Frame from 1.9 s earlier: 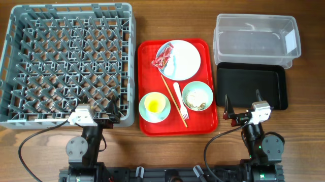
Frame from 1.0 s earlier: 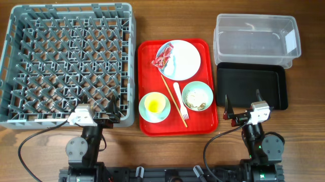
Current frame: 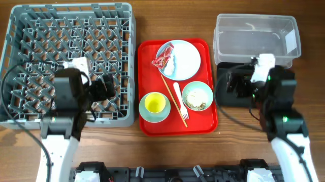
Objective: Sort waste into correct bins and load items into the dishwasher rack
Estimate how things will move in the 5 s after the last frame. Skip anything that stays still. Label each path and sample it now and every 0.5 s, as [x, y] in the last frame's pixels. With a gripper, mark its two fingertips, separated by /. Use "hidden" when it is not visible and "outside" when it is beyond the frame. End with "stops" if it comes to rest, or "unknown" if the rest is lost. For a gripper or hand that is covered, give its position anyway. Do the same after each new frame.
crumpled white napkin: [170, 64] [170, 64] [170, 64] [170, 64] [170, 64] hidden hidden [243, 50] hidden [243, 50] [243, 50]
red wrapper: [163, 57] [163, 57] [163, 57] [163, 57] [163, 57] [166, 59] [166, 59] [166, 59] [166, 59] [166, 59] [170, 61]
robot's left gripper: [84, 82]/[111, 78] [88, 81]/[114, 77] [80, 89]/[106, 81] stops
robot's right gripper: [228, 71]/[255, 71] [222, 65]/[247, 63] [184, 46]/[208, 42] [164, 55]/[181, 55] [173, 66]/[176, 67] [226, 29]/[227, 29] [208, 15]/[224, 21] [163, 55]/[177, 56] [181, 23]/[200, 28] [161, 53]/[177, 56] [167, 59]/[176, 61]

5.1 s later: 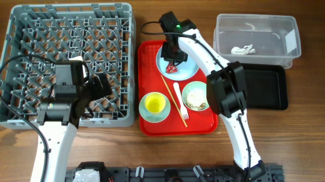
red wrapper: [172, 62] [202, 39] [226, 42] stops
pale green bowl: [198, 96] [198, 96] [198, 96] [198, 96] [198, 96] [198, 96] [198, 97] [199, 97] [206, 88] [227, 75] [237, 71]
rice and food scraps: [197, 99] [197, 99] [197, 99] [197, 99] [197, 99] [197, 99] [197, 100] [198, 100] [205, 91] [228, 80] [240, 86]
robot's right gripper: [170, 60]/[174, 60] [206, 30]/[206, 30] [226, 22]/[249, 33] [222, 42]/[248, 48] [221, 68]/[247, 73] [180, 89]/[200, 90] [178, 93]/[191, 97] [183, 95]/[186, 96] [187, 84]/[187, 84] [217, 69]/[217, 69] [242, 60]/[242, 60]

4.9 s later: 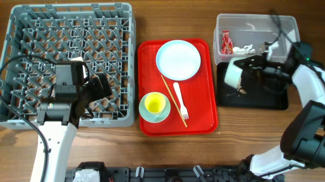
pale green bowl: [235, 72] [246, 67] [252, 65] [249, 67] [228, 61] [183, 63] [182, 63] stops
rice and food scraps: [238, 86] [248, 87] [254, 88] stops
yellow cup: [155, 104] [155, 104] [155, 104] [155, 104] [155, 104] [155, 104] [155, 104] [155, 104] [155, 104] [169, 63] [165, 46]
robot's left gripper: [79, 90]/[106, 82] [79, 90]/[106, 82] [79, 90]/[106, 82] [79, 90]/[106, 82] [79, 90]/[106, 82] [79, 90]/[106, 82] [79, 90]/[106, 82] [79, 90]/[106, 82] [79, 90]/[106, 82] [97, 77]/[121, 72] [134, 46]/[146, 56]
robot's right gripper: [235, 63]/[235, 63] [260, 52]/[259, 53] [260, 53]/[259, 53] [253, 57]/[253, 57] [221, 54]/[221, 55] [169, 56]/[170, 56] [166, 71]/[173, 70] [163, 94]/[171, 91] [163, 103]/[165, 102] [174, 65]/[174, 65] [174, 46]/[175, 46]

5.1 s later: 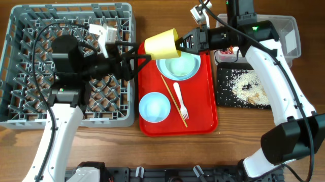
yellow cup: [162, 44] [163, 46] [161, 48] [159, 50] [155, 53] [139, 57] [90, 70] [82, 90] [87, 94] stops
robot's left gripper: [139, 46]/[150, 57] [151, 43]/[157, 61] [154, 45]/[160, 62] [155, 47]/[159, 60] [155, 49]/[159, 59] [137, 55]/[145, 58] [75, 79]/[88, 73] [76, 95]/[89, 88] [71, 86]/[93, 72] [133, 73]/[158, 74] [163, 102]/[178, 107]
robot's right gripper: [173, 46]/[173, 46] [171, 48]/[171, 48] [168, 50]/[168, 50] [165, 52]/[165, 52] [165, 52]/[165, 52] [180, 42]/[187, 45] [193, 49]/[205, 53] [195, 52]/[206, 56] [194, 55]/[207, 59] [221, 53]/[245, 62] [221, 54]/[245, 63]

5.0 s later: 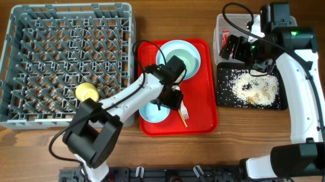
light blue bowl: [154, 107] [154, 107] [156, 102] [143, 81] [130, 63] [118, 59] [109, 59] [105, 62] [101, 66] [98, 68] [98, 68]
robot's left gripper: [163, 102]/[178, 107] [166, 104]/[172, 106] [170, 108]/[172, 108] [174, 99]/[174, 99] [135, 58]/[135, 58] [114, 53]/[114, 53] [101, 53]/[101, 53] [95, 71]/[99, 66] [83, 81]/[93, 67] [109, 49]/[131, 49] [172, 49]/[192, 59]
robot's right gripper: [221, 54]/[245, 63] [221, 54]/[245, 63] [221, 55]/[245, 64] [221, 55]/[245, 64] [221, 55]/[245, 64] [221, 55]/[245, 64] [221, 55]/[245, 64] [221, 55]/[245, 64] [221, 55]/[245, 64] [231, 54]/[256, 66] [251, 54]/[274, 70]

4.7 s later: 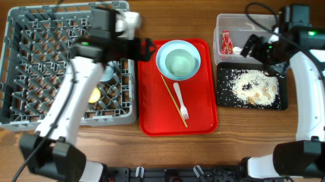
pale green bowl: [180, 62] [177, 62] [175, 62] [171, 61] [144, 42] [116, 30] [108, 35] [100, 40] stops
robot's left gripper: [135, 43]/[158, 48] [177, 59]/[195, 68] [175, 67]/[182, 71] [177, 67]/[177, 67] [161, 35]/[161, 35] [116, 28]/[116, 28] [100, 35]/[101, 34] [76, 44]/[74, 34] [95, 52]/[112, 42] [131, 66]/[142, 65] [128, 76]/[137, 76]
robot's right gripper: [244, 53]/[268, 68] [251, 54]/[274, 70] [251, 55]/[274, 70] [250, 55]/[274, 70] [250, 56]/[274, 71] stops

